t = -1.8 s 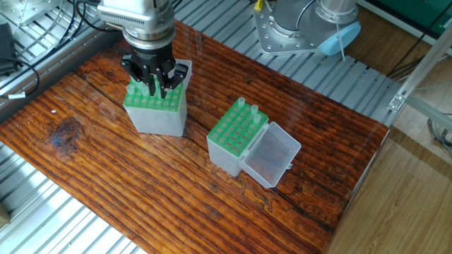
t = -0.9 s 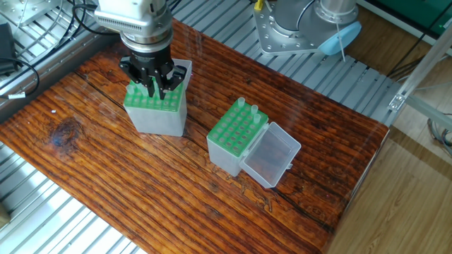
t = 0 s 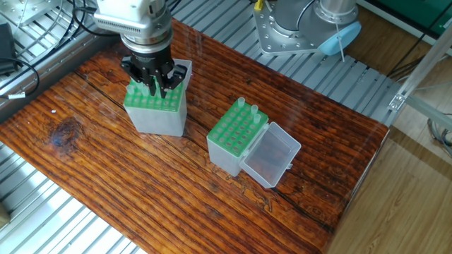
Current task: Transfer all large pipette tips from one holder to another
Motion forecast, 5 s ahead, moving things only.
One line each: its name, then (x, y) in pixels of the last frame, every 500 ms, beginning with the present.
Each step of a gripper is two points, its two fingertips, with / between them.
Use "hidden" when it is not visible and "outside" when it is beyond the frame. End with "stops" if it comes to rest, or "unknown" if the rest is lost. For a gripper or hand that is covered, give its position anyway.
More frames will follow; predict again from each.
clear pipette tip: (161, 107) (161, 107) (161, 107) (161, 106) (161, 105) (160, 101) (159, 97) (157, 92) (156, 87) (155, 87) (154, 83)
gripper: (166, 95)/(155, 93) (166, 95)/(155, 93) (165, 95)/(157, 93) (163, 93)/(158, 92) (163, 91)/(158, 90) (162, 87)/(156, 86) (160, 83)/(154, 82) (158, 77)/(152, 76) (156, 72)/(150, 71) (153, 72)/(147, 71) (153, 69)/(147, 67)

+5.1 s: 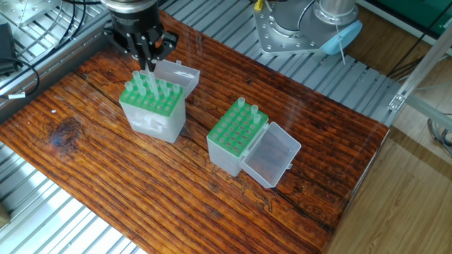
clear pipette tip: (153, 82) (154, 76) (157, 73) (164, 70) (192, 81) (216, 90) (225, 88) (234, 89) (249, 99) (252, 106) (251, 108)
gripper: (154, 67)/(148, 66) (154, 59)/(147, 57) (155, 53)/(148, 52) (165, 48)/(158, 47) (196, 55)/(189, 53) (224, 67)/(218, 65) (231, 64)/(225, 62) (245, 66)/(239, 65) (262, 77)/(256, 75) (261, 84)/(256, 82) (260, 86)/(254, 84)

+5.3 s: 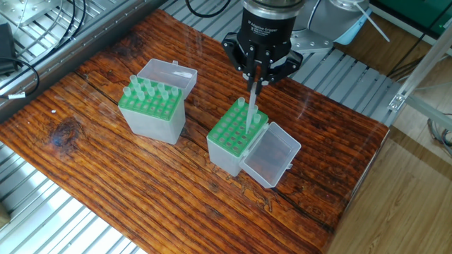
clear pipette tip: (251, 108) (251, 107) (251, 104) (251, 104) (253, 106) (253, 107) (251, 110) (249, 118) (246, 143) stops
gripper: (261, 86)/(255, 84) (261, 86)/(255, 85) (261, 83)/(255, 82) (261, 83)/(255, 81) (263, 85)/(257, 83) (262, 86)/(256, 84) (261, 87)/(254, 85) (261, 92)/(249, 88) (261, 91)/(249, 87) (257, 88)/(245, 84) (228, 86)/(216, 83)

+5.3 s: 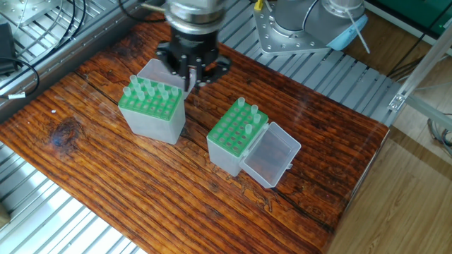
gripper: (203, 88)/(191, 86) (196, 88)/(186, 85) (181, 89)/(171, 86) (166, 95)/(157, 92) (162, 104)/(151, 100) (168, 105)/(156, 102) (171, 101)/(160, 98) stops

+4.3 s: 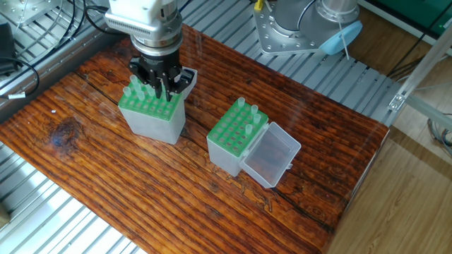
clear pipette tip: (168, 109) (168, 109) (168, 109) (168, 109) (167, 108) (166, 102) (164, 95) (162, 89) (162, 83) (158, 81) (158, 80)
gripper: (172, 98)/(160, 95) (172, 97)/(161, 94) (171, 98)/(161, 95) (170, 98)/(162, 96) (169, 97)/(163, 95) (168, 92)/(164, 91) (166, 84)/(161, 82) (164, 73)/(158, 71) (165, 64)/(160, 63) (159, 61)/(154, 59) (156, 62)/(151, 60)

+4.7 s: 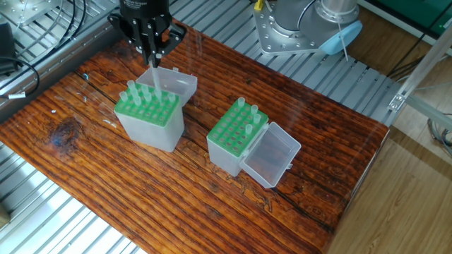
clear pipette tip: (157, 81) (159, 80) (161, 78) (160, 73) (164, 67) (180, 66) (202, 69) (213, 75) (217, 83) (225, 94) (233, 109)
translucent tip box with green rack: (154, 109) (157, 110) (161, 111) stops
gripper: (157, 62)/(152, 60) (157, 61)/(152, 60) (162, 60)/(156, 58) (162, 55)/(156, 53) (163, 51)/(156, 49) (179, 41)/(171, 39) (206, 48)/(199, 47) (217, 52)/(211, 50) (218, 57)/(210, 55) (233, 70)/(225, 68) (243, 87)/(235, 85)

